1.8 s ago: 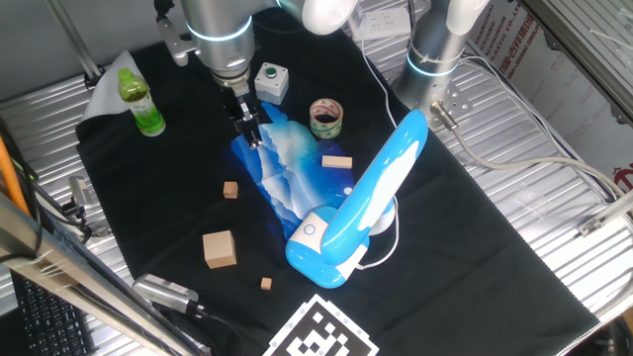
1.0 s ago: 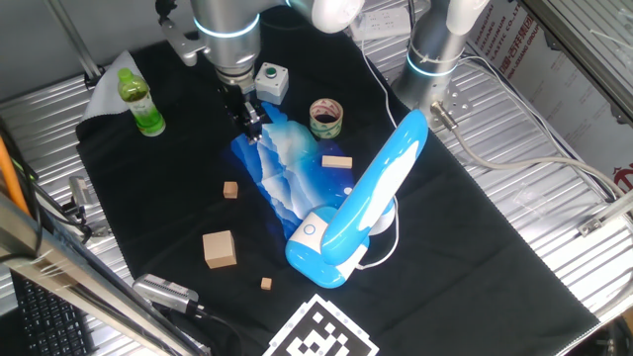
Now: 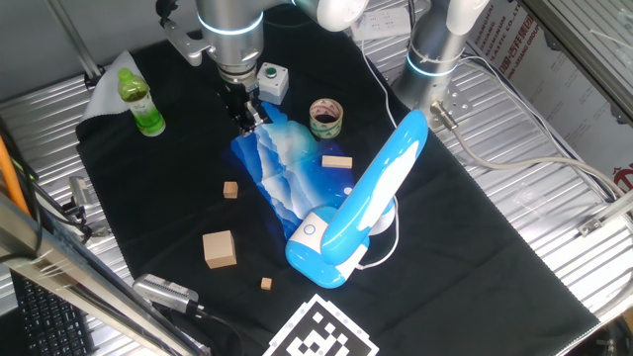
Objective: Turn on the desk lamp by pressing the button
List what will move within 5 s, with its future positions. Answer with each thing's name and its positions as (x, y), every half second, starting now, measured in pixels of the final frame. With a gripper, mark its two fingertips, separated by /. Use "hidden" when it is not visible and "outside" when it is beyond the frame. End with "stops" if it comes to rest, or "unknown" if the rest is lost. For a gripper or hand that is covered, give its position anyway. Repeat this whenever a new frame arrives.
gripper: (245, 134)/(245, 134) (250, 149)/(250, 149) (254, 159)/(254, 159) stops

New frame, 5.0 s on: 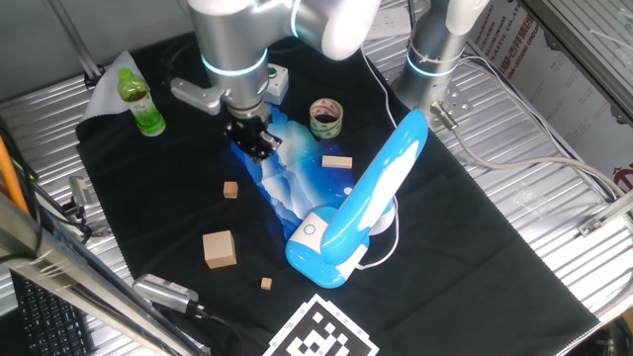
gripper: (258, 162)/(258, 162) (263, 176)/(263, 176) (269, 187)/(269, 187) (275, 194)/(275, 194) (280, 200)/(280, 200) (285, 205)/(285, 205) (290, 208)/(290, 208) (294, 211)/(294, 211) (297, 213)/(297, 213) (299, 215)/(299, 215) (302, 217)/(302, 217)

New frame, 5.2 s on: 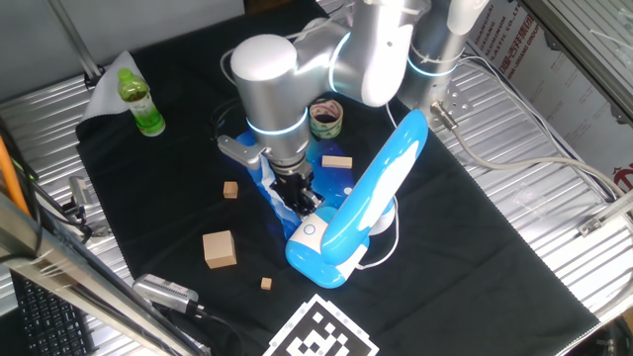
gripper: (303, 218)/(303, 218) (305, 219)/(305, 219) (308, 222)/(308, 222) (308, 222)/(308, 222) (308, 224)/(308, 224) (308, 224)/(308, 224) (309, 226)/(309, 226) stops

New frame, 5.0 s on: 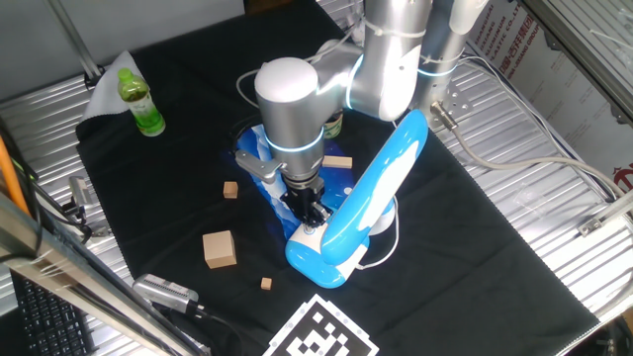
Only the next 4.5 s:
gripper: (311, 229)/(311, 229) (311, 230)/(311, 230) (311, 229)/(311, 229) (311, 233)/(311, 233) (311, 229)/(311, 229) (306, 225)/(306, 225) (300, 219)/(300, 219) (297, 201)/(297, 201) (285, 166)/(285, 166) (282, 160)/(282, 160)

